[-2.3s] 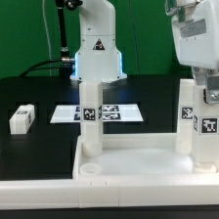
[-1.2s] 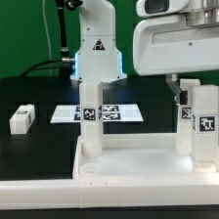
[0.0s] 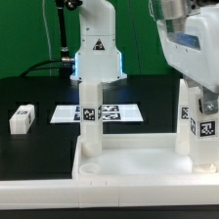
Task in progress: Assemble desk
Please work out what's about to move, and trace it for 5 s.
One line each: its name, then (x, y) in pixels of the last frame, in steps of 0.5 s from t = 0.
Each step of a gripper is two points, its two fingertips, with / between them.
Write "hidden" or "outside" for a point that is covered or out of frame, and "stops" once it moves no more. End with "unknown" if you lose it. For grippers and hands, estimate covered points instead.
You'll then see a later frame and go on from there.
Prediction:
white desk leg: (204, 129) (206, 129) (208, 130) (206, 129) (204, 129) (204, 130) (205, 130) (205, 130) (205, 130) (207, 131) (209, 131)
gripper: (200, 105)/(208, 111) (197, 107)/outside (187, 110)/outside (184, 108)/outside (194, 106)/(216, 107) (198, 105)/(207, 109) (185, 105)/outside (177, 106)/outside (191, 105)/outside (199, 102)/(216, 106) (200, 104)/(213, 108)

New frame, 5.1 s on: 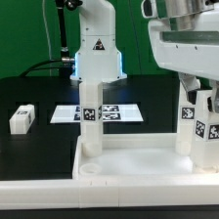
gripper: (198, 103)/(216, 109) (193, 103)/outside (195, 103)/outside (205, 101)/outside (203, 101)/outside (200, 102)/(213, 106) (186, 105)/outside (185, 107)/outside (195, 108)/outside (201, 106)/outside (203, 105)/outside

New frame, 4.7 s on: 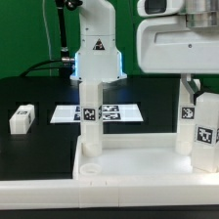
gripper: (203, 105)/outside (202, 104)/outside (185, 108)/outside (186, 106)/outside (199, 111)/outside (197, 109)/outside (200, 108)/(213, 113) (201, 107)/(217, 113) (192, 110)/outside (183, 115)/outside (195, 113)/(217, 112)

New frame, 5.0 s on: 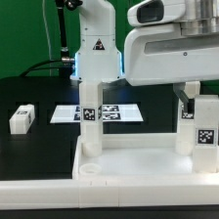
white desk leg: (206, 135) (206, 134) (205, 135) (197, 135) (194, 135) stops
white desk top: (149, 160) (148, 160) (146, 157) (139, 154) (138, 157) stops
gripper: (195, 113)/(217, 112) (198, 110)/(215, 114) (207, 110)/(212, 116) (202, 110)/(201, 117) (202, 107)/(201, 122) (186, 89)/(187, 98) (177, 85)/(181, 92) (131, 73)/(150, 71) (66, 86)/(99, 82) (32, 91)/(72, 85) outside/(36, 100)

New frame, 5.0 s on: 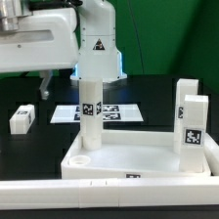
white desk leg: (22, 119) (22, 119) (22, 119) (22, 119) (22, 119) (21, 119) (20, 119) (17, 107) (16, 90) (19, 78) (22, 67)
gripper: outside/(36, 100) outside/(34, 103) outside/(35, 105) outside/(27, 115) outside/(26, 120) outside/(30, 123) (8, 124)/(21, 123) (6, 117)/(20, 115) outside/(13, 100) outside/(7, 72) outside/(14, 70)

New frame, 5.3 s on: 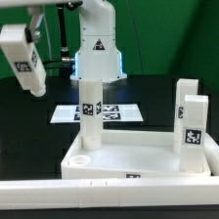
white desk leg: (24, 60) (14, 74) (66, 91) (49, 85) (56, 100) (70, 105) (72, 115) (75, 119) (78, 116) (76, 121) (74, 126)
gripper: (7, 44)/(28, 43) outside/(18, 39) (53, 62)/(75, 61) (40, 57)/(62, 57) (42, 69)/(64, 68) (55, 76)/(77, 75) (60, 89)/(81, 89) (64, 93)/(85, 93) (66, 89)/(87, 89) (64, 96)/(84, 96) (64, 102)/(85, 102)

